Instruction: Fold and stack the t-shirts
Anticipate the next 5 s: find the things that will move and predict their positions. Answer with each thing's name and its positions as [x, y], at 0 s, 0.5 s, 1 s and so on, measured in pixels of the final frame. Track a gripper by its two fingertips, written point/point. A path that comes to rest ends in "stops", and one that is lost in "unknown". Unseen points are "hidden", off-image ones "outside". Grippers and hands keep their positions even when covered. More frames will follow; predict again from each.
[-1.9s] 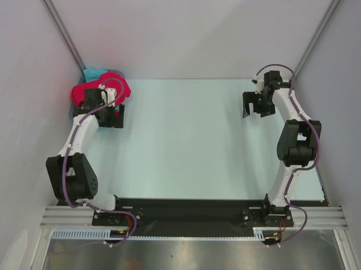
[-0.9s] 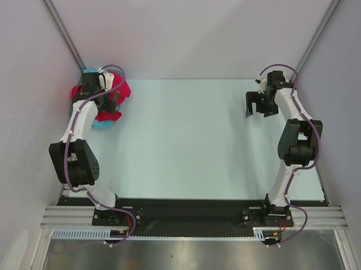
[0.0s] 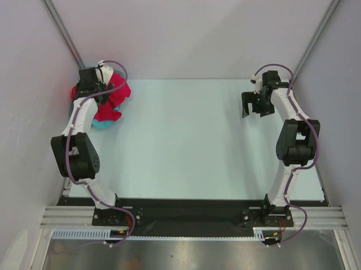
red t-shirt: [103, 95] [103, 95] [103, 95] [104, 94] [113, 95] [138, 99] [164, 107] [170, 126] [160, 129] [153, 113] [153, 103]
robot's left gripper: [84, 90]/[100, 97] [83, 95]/[98, 103] [86, 96]/[100, 103] [93, 102]/[93, 102] [89, 82]/[89, 82] [130, 83]/[130, 83] [156, 67]/[156, 67] [152, 99]/[152, 99] [140, 98]/[140, 98] [132, 74]/[132, 74] [136, 62]/[136, 62]
robot's right gripper: [243, 117]/[260, 116] [244, 117]/[260, 116] [243, 117]/[260, 115] [241, 118]/[258, 116] [238, 118]/[255, 116] [230, 114]/[247, 111] [231, 112]/[249, 110] [232, 113]/[249, 110] [226, 115]/[243, 112] [215, 126]/[229, 121] [203, 126]/[216, 122]

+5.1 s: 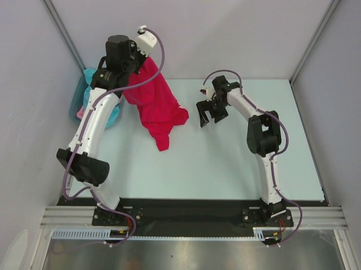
red t-shirt: [155, 101] [155, 110] [145, 112] [136, 113] [135, 123] [141, 142] [142, 143] [142, 143] [142, 143] [144, 141] [151, 136]
robot's left gripper: [138, 56]/[138, 56] [148, 73]/[148, 73] [148, 78]/[148, 78] [111, 85]/[111, 85] [132, 90]/[142, 106] [136, 97]/[148, 109] [134, 98]/[146, 108] [136, 102]/[145, 110] [132, 105]/[138, 111] [133, 109]/[137, 112] [139, 111]/[139, 111]
robot's right gripper: [201, 127]/[214, 123] [187, 131]/[198, 116] [178, 132]/[185, 116] [188, 126]/[198, 111] [200, 112]/[212, 100] [201, 113]/[214, 101] [203, 113]/[216, 101] stops

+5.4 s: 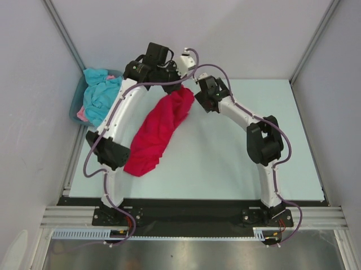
red t-shirt: [157, 132] [184, 143] [192, 146] [192, 146] [192, 146] [192, 146] [192, 146] [192, 146] [197, 142] [217, 135] [224, 133]
robot's left gripper: [179, 89]/[179, 89] [184, 103]/[188, 118] [169, 99]/[177, 113] [151, 108]/[161, 119] [151, 109]/[161, 120] [151, 108]/[161, 120] [151, 107]/[162, 118] [152, 104]/[162, 115] [152, 104]/[162, 115] [151, 108]/[162, 119] [150, 114]/[161, 125]
robot's right gripper: [213, 105]/[227, 95] [249, 96]/[265, 90] [241, 105]/[257, 100] [238, 128]/[255, 122] [244, 150]/[260, 142] [244, 152]/[258, 147] [242, 149]/[254, 145] [242, 143]/[248, 140] [259, 129]/[259, 129] [284, 108]/[285, 107] [256, 111]/[269, 103]

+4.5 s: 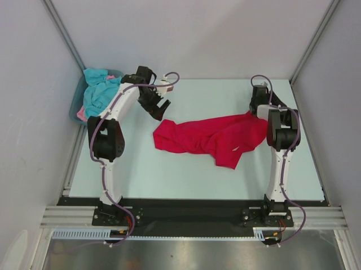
red t-shirt: [219, 135] [224, 133] [225, 133] [225, 133] [225, 133] [225, 133] [219, 128] [215, 122] [214, 128] [210, 129] [210, 129]
robot's left gripper: [151, 109]/[162, 120] [151, 114]/[161, 125] [152, 113]/[162, 124] [152, 117]/[162, 128] [157, 130]/[164, 139] [162, 135]/[163, 135] [157, 120]/[157, 120] [158, 85]/[158, 85] [162, 124]/[162, 128] [156, 108]/[162, 123] [152, 110]/[159, 122]
robot's right gripper: [282, 108]/[286, 106] [254, 110]/[267, 102] [231, 143]/[241, 133] [221, 148]/[231, 137] [222, 145]/[231, 134] [223, 146]/[232, 136] [229, 143]/[230, 143] [230, 143]/[230, 143] [230, 142]/[230, 142] [230, 143]/[233, 140] [230, 142]/[233, 140]

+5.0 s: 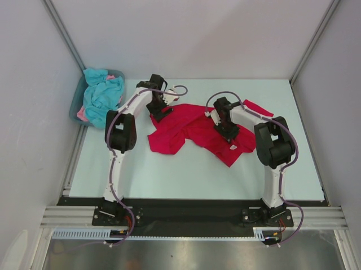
red t-shirt: [210, 129] [210, 129] [210, 129] [201, 125] [205, 129] [206, 130] [206, 130] [206, 129] [204, 127] [203, 125] [204, 122]
robot's left gripper: [152, 110]/[160, 122] [153, 105]/[161, 116] [155, 112]/[159, 116] [149, 101]/[149, 101] [168, 113]/[168, 113] [161, 135]/[161, 143] [160, 122]/[163, 130] [162, 132]/[163, 138] [163, 134]/[163, 134] [157, 112]/[157, 112] [152, 109]/[152, 109]
robot's right gripper: [230, 142]/[233, 140] [230, 142]/[233, 140] [230, 142]/[233, 140] [230, 143]/[233, 140] [230, 143]/[233, 140] [230, 142]/[233, 140] [230, 142]/[233, 139] [230, 142]/[233, 139] [230, 142]/[233, 139] [239, 126]/[248, 122] [253, 105]/[266, 103]

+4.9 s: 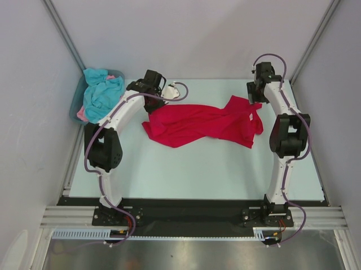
red t-shirt: [204, 122] [204, 122] [204, 121] [204, 121] [204, 121] [204, 122] [204, 123] [204, 122] [202, 120] [200, 117] [199, 114]
robot's left gripper: [152, 110]/[152, 110] [150, 106]/[150, 106] [148, 106]/[148, 106] [148, 107]/[148, 107] [148, 105]/[148, 105] [149, 104]/[149, 104] [148, 107]/[148, 107] [147, 102]/[147, 102] [146, 98]/[146, 98] [143, 89]/[143, 89] [144, 85]/[144, 85]
robot's right gripper: [254, 104]/[266, 103] [263, 114]/[274, 114] [268, 103]/[277, 105] [263, 105]/[271, 107] [263, 105]/[271, 107] [260, 102]/[268, 104] [257, 105]/[265, 106] [262, 106]/[262, 106] [262, 105]/[262, 105] [262, 97]/[262, 97] [261, 78]/[261, 78]

